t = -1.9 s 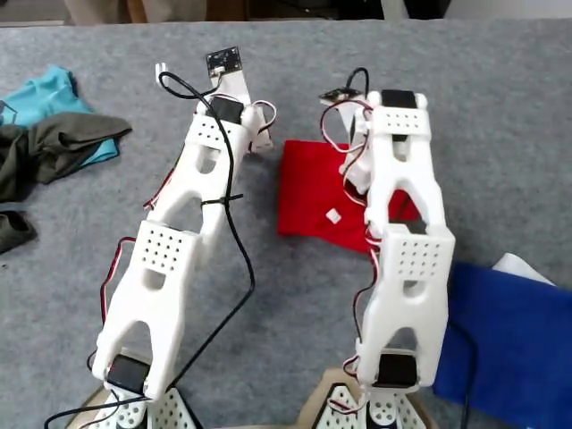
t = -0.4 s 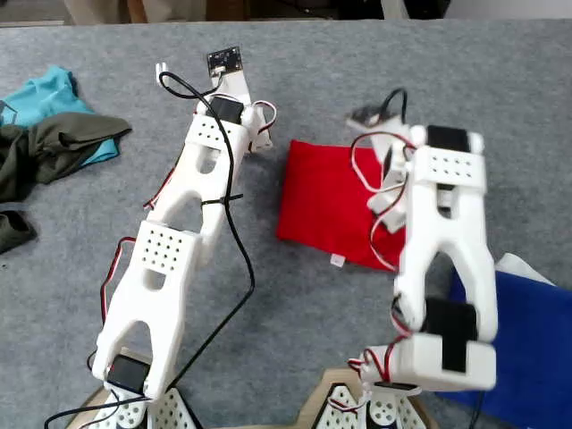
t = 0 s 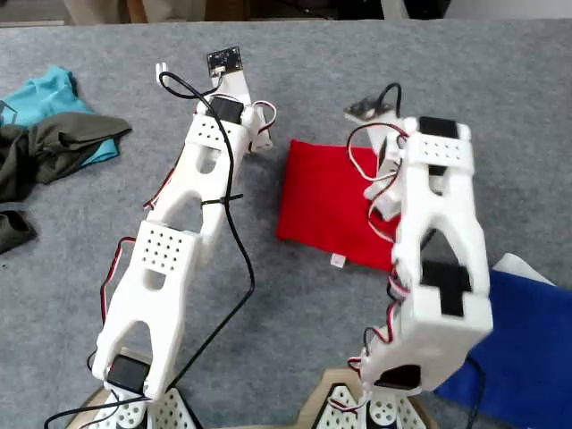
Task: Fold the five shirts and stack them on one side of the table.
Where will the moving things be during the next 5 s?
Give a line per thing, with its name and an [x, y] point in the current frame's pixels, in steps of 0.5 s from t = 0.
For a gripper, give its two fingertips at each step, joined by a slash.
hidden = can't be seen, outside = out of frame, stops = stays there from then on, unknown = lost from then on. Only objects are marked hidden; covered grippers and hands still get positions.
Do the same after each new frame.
folded red shirt: [352, 204] [352, 204] [354, 201] [354, 201] [354, 202] [354, 202] [354, 202] [353, 201] [351, 199] [349, 191] [347, 194]
left gripper: [250, 155]/[263, 149] [255, 156]/[267, 150] [261, 157]/[273, 152] [263, 157]/[274, 152] [279, 157]/[291, 153] [286, 162]/[298, 159] [290, 168]/[302, 165] [291, 169]/[303, 167] [291, 168]/[301, 166] [291, 164]/[300, 162] [291, 163]/[299, 161]
right gripper: [384, 218]/[400, 214] [402, 191]/[417, 188] [404, 170]/[417, 167] [393, 149]/[406, 146] [431, 138]/[447, 135] [428, 170]/[444, 168] [411, 212]/[427, 210] [404, 223]/[419, 222] [404, 214]/[418, 214] [400, 193]/[415, 194] [408, 202]/[424, 202]

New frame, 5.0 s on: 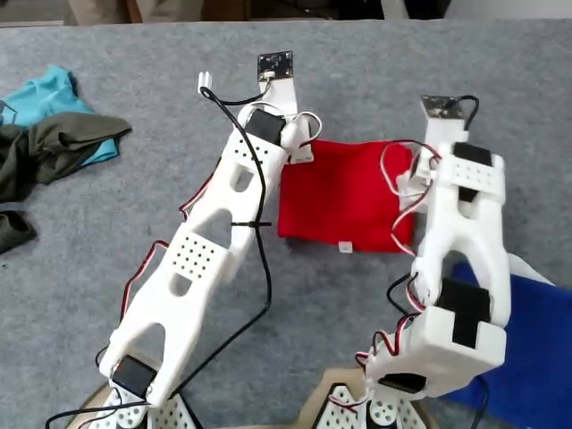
folded red shirt: [347, 194] [346, 195] [346, 195] [346, 194] [348, 190] [350, 185] [352, 179] [384, 183] [449, 237] [497, 290] [526, 325]
left gripper: [291, 163]/[299, 161] [290, 166]/[298, 164] [289, 168]/[297, 167] [288, 169]/[296, 167] [288, 168]/[296, 166] [288, 165]/[296, 163] [288, 162]/[296, 160] [316, 162]/[324, 161] [381, 202]/[389, 202] [426, 242]/[435, 240] [447, 264]/[457, 258]
right gripper: [408, 202]/[424, 202] [410, 200]/[426, 201] [403, 201]/[419, 203] [392, 204]/[406, 206] [396, 199]/[406, 200] [402, 190]/[412, 192] [409, 182]/[417, 184] [443, 193]/[451, 195] [519, 258]/[527, 262] outside outside

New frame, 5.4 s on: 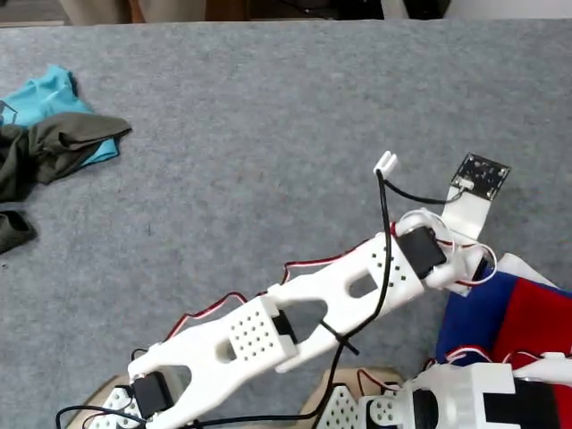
olive shirt with white print: [31, 164] [31, 164] [31, 164] [31, 164] [31, 164] [31, 165] [30, 166] [46, 155] [81, 161] [145, 193] [181, 213]
left gripper: [465, 282]/[476, 273] [414, 242]/[430, 235] [350, 193]/[372, 189] [166, 112]/[190, 104] [7, 143]/[29, 132] outside outside outside [81, 125]/[95, 117] [123, 131]/[149, 114] [112, 154]/[144, 136]
right gripper: outside outside outside [421, 211]/[439, 212] [310, 171]/[328, 166] [271, 139]/[287, 134] [270, 139]/[286, 134] [326, 134]/[342, 130] [359, 135]/[375, 131] [357, 147]/[374, 142] [306, 168]/[323, 161]

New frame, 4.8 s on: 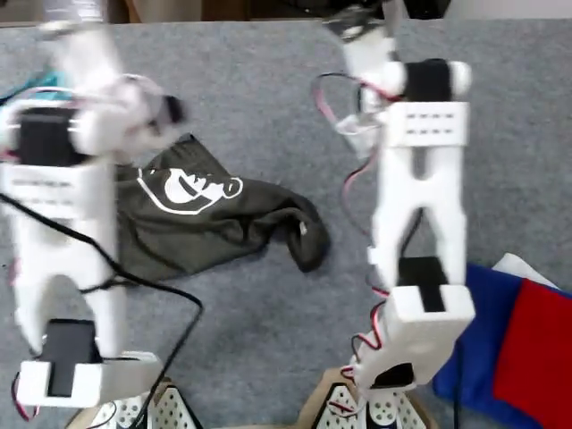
olive shirt with white print: [183, 213] [177, 213] [190, 207] [261, 176] [300, 171] [306, 172] stops
left gripper: [147, 134]/[181, 112] [58, 185]/[87, 172] [83, 200]/[102, 188] [97, 166]/[120, 157] [67, 168]/[88, 159] [46, 188]/[64, 179] [29, 210]/[45, 202] [13, 232]/[27, 225] stops
right gripper: [356, 154]/[374, 148] [231, 189]/[247, 180] [231, 193]/[239, 188] [332, 165]/[340, 162] [391, 156]/[404, 154] [342, 172]/[356, 167] [268, 192]/[284, 185] [195, 213]/[211, 202] [207, 214]/[223, 206] [204, 225]/[218, 216] [213, 218]/[220, 213]

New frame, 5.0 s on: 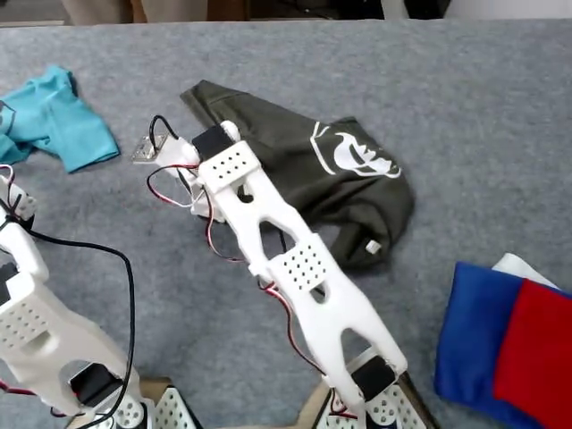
olive shirt with white print: [306, 172] [302, 166] [279, 156] [240, 173] [267, 181] [295, 189] [311, 195] [320, 200] [329, 206] [320, 187] [311, 168]
left gripper: [13, 232]/[28, 225] [16, 233]/[31, 226] [29, 237]/[45, 231] [69, 238]/[90, 232] [109, 212]/[137, 205] [150, 186]/[183, 177] [190, 175]/[221, 166] [228, 175]/[252, 165] [267, 174]/[283, 164] [259, 139]/[271, 131] [250, 103]/[259, 98]
right gripper: [213, 218]/[220, 213] [202, 168]/[209, 163] [205, 86]/[215, 79] [266, 14]/[277, 10] [320, 50]/[330, 46] [375, 86]/[384, 82] [418, 120]/[425, 118] [452, 153]/[460, 153] [487, 186]/[494, 188] [475, 147]/[483, 148] [463, 109]/[471, 108]

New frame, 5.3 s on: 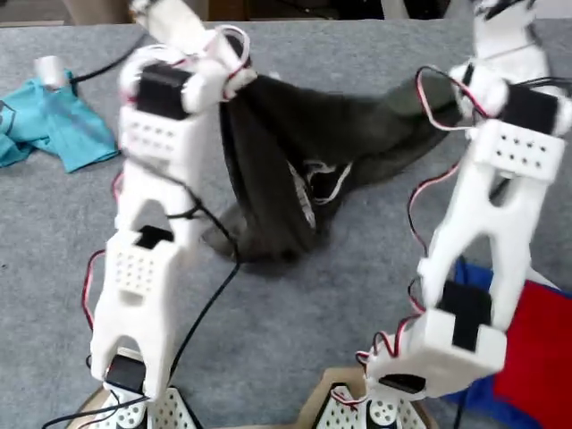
olive shirt with white print: [306, 156] [295, 144] [294, 142] [301, 152] [282, 158] [252, 138] [269, 136] [297, 163] stops
left gripper: [245, 82]/[252, 78] [80, 52]/[87, 48] outside outside outside outside [81, 40]/[96, 29] [133, 78]/[155, 62] [231, 114]/[254, 98] [249, 127]/[271, 114] [267, 141]/[288, 129]
right gripper: [456, 86]/[464, 84] [517, 33]/[528, 32] [547, 21]/[560, 20] [556, 38]/[568, 38] [535, 40]/[546, 40] [461, 10]/[474, 9] [399, 16]/[409, 14] [389, 53]/[397, 50] [428, 117]/[436, 115] [430, 120]/[438, 118] [432, 123]/[440, 122]

